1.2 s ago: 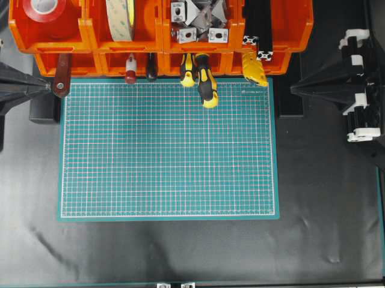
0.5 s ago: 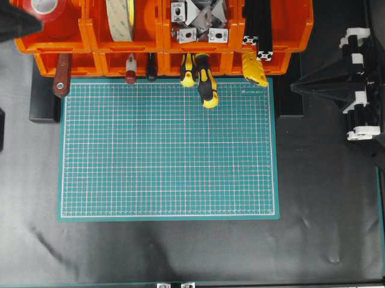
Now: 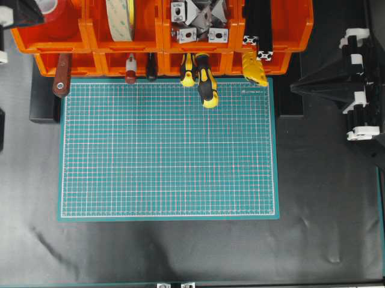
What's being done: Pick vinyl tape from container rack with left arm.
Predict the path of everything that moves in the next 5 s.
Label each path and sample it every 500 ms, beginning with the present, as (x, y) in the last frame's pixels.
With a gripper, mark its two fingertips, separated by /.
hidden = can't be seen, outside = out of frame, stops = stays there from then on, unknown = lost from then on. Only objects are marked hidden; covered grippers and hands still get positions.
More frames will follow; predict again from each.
red vinyl tape roll: (46, 4) (46, 3) (45, 2) (64, 34) (97, 89) (127, 136) (150, 148) (160, 152) (163, 152) hidden (165, 151)
robot's left gripper: (45, 15)/(46, 29) outside/(54, 48) (53, 2)/(55, 49) (51, 14)/(51, 29) (47, 29)/(44, 48) (136, 151)/(130, 167) (157, 169)/(153, 181) (161, 163)/(157, 175) (165, 161)/(162, 173) (172, 142)/(162, 184) (155, 129)/(145, 178)
robot's right gripper: (297, 89)/(296, 81) (297, 89)/(296, 81) (299, 88)/(298, 80) (300, 87)/(299, 80) (304, 86)/(303, 78) (310, 86)/(310, 79) (316, 85)/(316, 77) stops

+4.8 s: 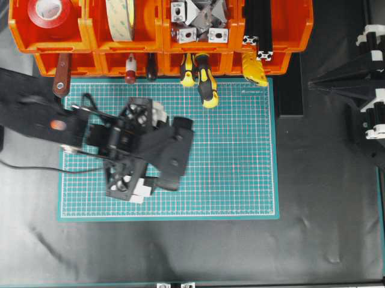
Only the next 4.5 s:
robot's left gripper: (170, 139)/(161, 183) (96, 106)/(83, 162) (5, 75)/outside outside outside outside (5, 83)/outside (1, 77)/outside (4, 79)/outside (5, 80)/outside

